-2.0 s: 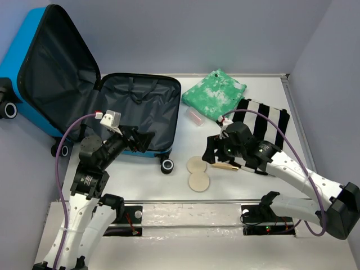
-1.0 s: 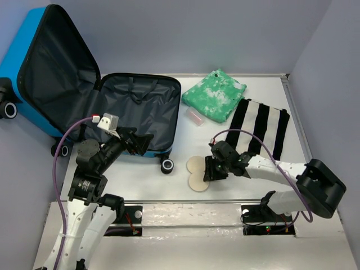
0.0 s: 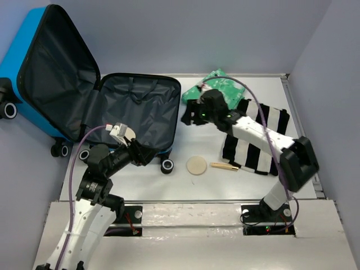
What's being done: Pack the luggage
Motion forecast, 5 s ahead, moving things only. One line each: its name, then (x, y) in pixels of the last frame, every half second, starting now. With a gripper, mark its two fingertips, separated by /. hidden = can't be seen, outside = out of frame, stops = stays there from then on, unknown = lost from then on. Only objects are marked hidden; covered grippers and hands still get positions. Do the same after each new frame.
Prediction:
round beige powder puff: (196, 165) (196, 165) (196, 165) (194, 162) (145, 103) (157, 115) stops
beige cosmetic tube: (224, 167) (224, 167) (224, 167) (224, 167) (224, 167) (223, 166) (220, 163) stops
robot's left gripper: (152, 147)/(159, 149) (189, 157)/(197, 160) (187, 165)/(196, 168) (192, 160)/(192, 160) (129, 114)/(145, 108) (139, 120)/(156, 116) (136, 124)/(154, 124) (134, 126)/(153, 127) (136, 126)/(153, 128) stops
robot's right gripper: (182, 119)/(192, 118) (224, 131)/(232, 132) (228, 137)/(235, 138) (224, 146)/(230, 146) (220, 158)/(228, 159) (218, 165)/(230, 165) (213, 169)/(225, 167) (211, 163)/(222, 161) (214, 164)/(224, 161) (216, 160)/(225, 158) (213, 164)/(223, 162)

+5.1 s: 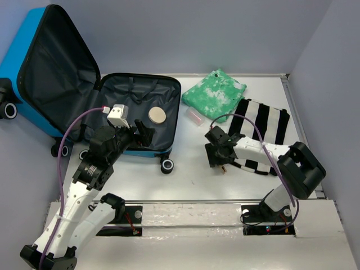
beige cosmetic tube: (219, 161) (207, 152) (171, 114) (138, 115) stops
small clear plastic bottle: (195, 116) (195, 116) hidden (195, 116) (195, 116) hidden hidden (111, 112) (116, 108) stops
black and white striped garment: (256, 137) (256, 137) (256, 137) (256, 137) (256, 137) (256, 137) (256, 137) (256, 137) (256, 137) (254, 139) (237, 150)
robot's left gripper: (137, 127)/(154, 129) (137, 127)/(154, 129) (130, 126)/(148, 127) (128, 125)/(146, 125) (129, 125)/(147, 125) (129, 125)/(147, 125) (126, 124)/(145, 125) (170, 137)/(186, 143) (212, 146)/(230, 152) (229, 152)/(230, 152) (196, 159)/(196, 159)
robot's right gripper: (212, 166)/(222, 164) (211, 169)/(213, 168) (175, 128)/(177, 127) (194, 112)/(203, 110) (192, 121)/(202, 118) (196, 124)/(204, 121) (149, 99)/(161, 93) (228, 101)/(235, 102) (246, 105)/(255, 106) (235, 116)/(244, 116) (233, 122)/(250, 126)

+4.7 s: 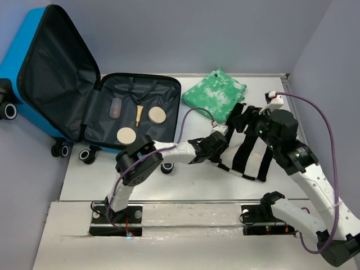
black and white striped garment: (248, 143) (229, 155) (223, 156) (222, 156) (195, 127) (161, 110) (140, 114) stops
green tie-dye garment: (215, 96) (215, 96) (215, 96) (215, 96) (215, 96) (215, 96) (215, 96) (215, 96) (215, 95) (226, 109) (238, 125)
robot's left gripper: (218, 155)/(218, 155) (191, 159)/(191, 159) (189, 160)/(189, 160) (190, 160)/(191, 160) (179, 119)/(179, 119) (112, 105)/(112, 105) (91, 117)/(107, 105) (141, 116)/(158, 112) (166, 130)/(184, 130) (193, 133)/(210, 134) (203, 142)/(219, 140)
robot's right gripper: (234, 117)/(245, 117) (250, 131)/(265, 140) (250, 141)/(261, 149) (250, 140)/(250, 140) (231, 101)/(232, 101) (166, 71)/(166, 71) (158, 84)/(170, 84) (218, 96)/(231, 99) (219, 108)/(227, 114) (235, 126)/(235, 126) (242, 149)/(242, 149)

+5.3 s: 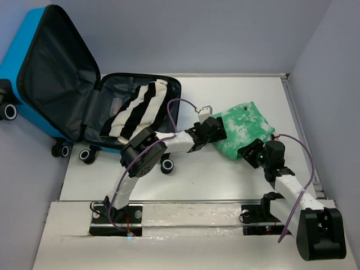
blue hard-shell suitcase: (85, 92) (85, 92) (85, 92) (85, 92) (85, 92) (85, 92) (85, 92) (85, 92) (85, 92) (87, 91) (100, 92)
green tie-dye garment: (241, 130) (228, 129) (225, 130) (219, 129) (217, 112) (160, 98) (136, 109) stops
robot's left gripper: (210, 136)/(225, 133) (201, 132)/(201, 132) (198, 131)/(199, 131) (196, 129)/(196, 129) (202, 118)/(203, 118) (135, 93)/(135, 92) (89, 109)/(105, 96) (46, 149)/(61, 128) (41, 129)/(51, 118) (48, 118)/(48, 117) (65, 116)/(65, 116)
robot's right gripper: (237, 150)/(242, 155) (246, 123)/(259, 132) (239, 120)/(250, 128) (227, 124)/(229, 126) (227, 108)/(229, 109) (175, 82)/(177, 83) (149, 104)/(161, 105) (153, 92)/(166, 88) (162, 122)/(174, 119) (162, 120)/(172, 118) (174, 119)/(187, 116)

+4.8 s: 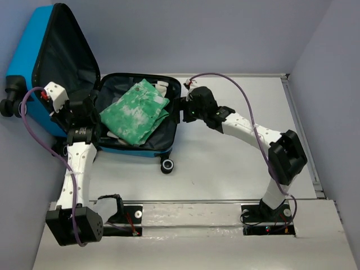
blue hard-shell suitcase: (89, 91) (117, 94) (154, 103) (170, 113) (170, 113) (170, 111) (169, 111) (168, 111) (168, 111) (168, 105) (168, 102)
robot's left gripper: (53, 118)/(54, 117) (90, 117)/(91, 117) (163, 131)/(181, 134) (143, 89)/(163, 84) (107, 113)/(108, 111) (126, 134)/(126, 134) (130, 133)/(141, 128) (102, 71)/(116, 63) (110, 92)/(119, 86) (115, 129)/(122, 122) (134, 137)/(144, 132)
robot's right gripper: (171, 116)/(185, 113) (179, 121)/(179, 121) (207, 121)/(213, 122) (237, 110)/(238, 110) (220, 111)/(220, 111) (207, 99)/(208, 99) (200, 64)/(213, 67) (210, 116)/(210, 116) (211, 135)/(211, 135) (206, 101)/(217, 102) (209, 69)/(210, 69)

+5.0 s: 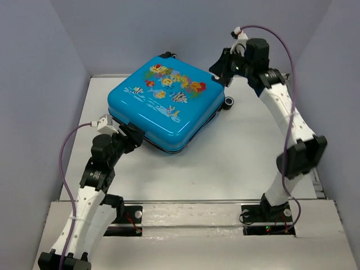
robot's left gripper: (134, 137)/(144, 132) (137, 133)/(149, 127) (100, 64)/(113, 54) (119, 96)/(127, 88) (125, 109)/(131, 100) (109, 92)/(119, 79) (119, 125)/(123, 123) (168, 156)/(171, 155) (177, 151)/(181, 151) (169, 148)/(174, 147) (171, 144)/(176, 144)
robot's right gripper: (209, 70)/(210, 70) (197, 155)/(200, 153) (199, 134)/(199, 134) (205, 131)/(205, 131) (210, 124)/(210, 124) (214, 124)/(217, 124) (215, 143)/(216, 142) (206, 147)/(210, 145) (204, 143)/(208, 140) (203, 141)/(203, 141) (200, 154)/(200, 154)

